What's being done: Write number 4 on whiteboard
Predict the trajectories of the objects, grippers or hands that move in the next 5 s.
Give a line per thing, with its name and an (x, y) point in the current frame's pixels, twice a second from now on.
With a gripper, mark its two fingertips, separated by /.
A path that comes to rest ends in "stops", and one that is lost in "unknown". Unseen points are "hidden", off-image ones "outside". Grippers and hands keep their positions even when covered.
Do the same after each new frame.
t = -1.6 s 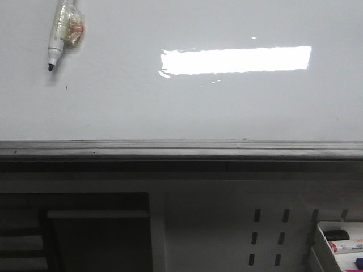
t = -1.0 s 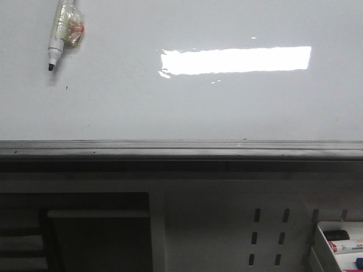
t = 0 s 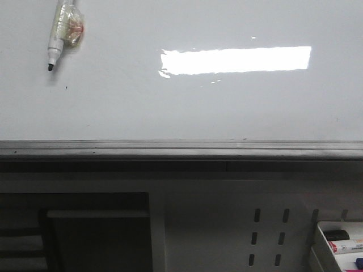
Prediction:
white marker with taped red magnet: (64, 28) (64, 28) (64, 28) (64, 28) (64, 28) (65, 28) (67, 25) (73, 14) (137, 36) (170, 42) (172, 40)
left gripper: outside outside outside outside (65, 16)/(25, 24) (81, 35)/(47, 39) (75, 35)/(54, 35) (79, 27)/(61, 22) (134, 68)/(115, 53) (163, 80)/(142, 62) (164, 80)/(144, 62)
right gripper: outside outside outside outside outside outside outside outside outside (230, 0)/(245, 16) (193, 1)/(208, 38)

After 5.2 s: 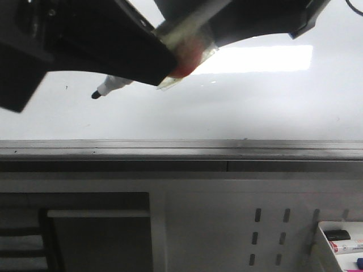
white marker with taped red magnet: (177, 37) (174, 47) (176, 27) (186, 2) (194, 1) (181, 19) (197, 42) (223, 46) (209, 9) (213, 78) hidden
right gripper: (164, 14)/(204, 39) (168, 22)/(193, 40) outside outside outside (171, 16)/(184, 24) (194, 27)/(206, 35) (223, 42)/(236, 50) (206, 2)/(220, 7) (211, 62)/(225, 69) outside

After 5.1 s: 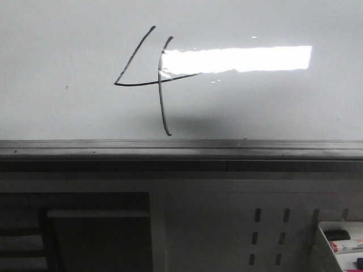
white marker with taped red magnet: hidden (190, 1) (192, 2) (196, 3) (200, 7) (204, 11) (202, 10) (200, 9) (201, 9) stops
left gripper: outside outside (187, 0)/(159, 0) (193, 7)/(167, 0) (193, 11)/(170, 4) (193, 16)/(173, 8) (199, 22)/(173, 13) (205, 28)/(173, 18) (204, 39)/(173, 24) (201, 39)/(174, 25) (198, 39)/(175, 25)

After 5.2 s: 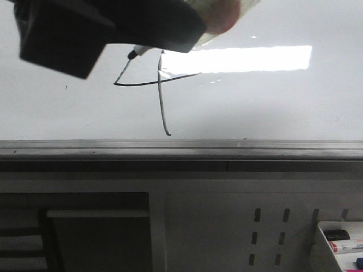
white marker with taped red magnet: (203, 11) (127, 9) (50, 7) (50, 16) (59, 26) (57, 32) stops
left gripper: (196, 40)/(176, 26) (130, 26)/(108, 21) (63, 13)/(39, 16) (62, 25)/(38, 28) (74, 35)/(46, 39) (80, 22)/(37, 29) (85, 5)/(29, 12) outside outside outside outside

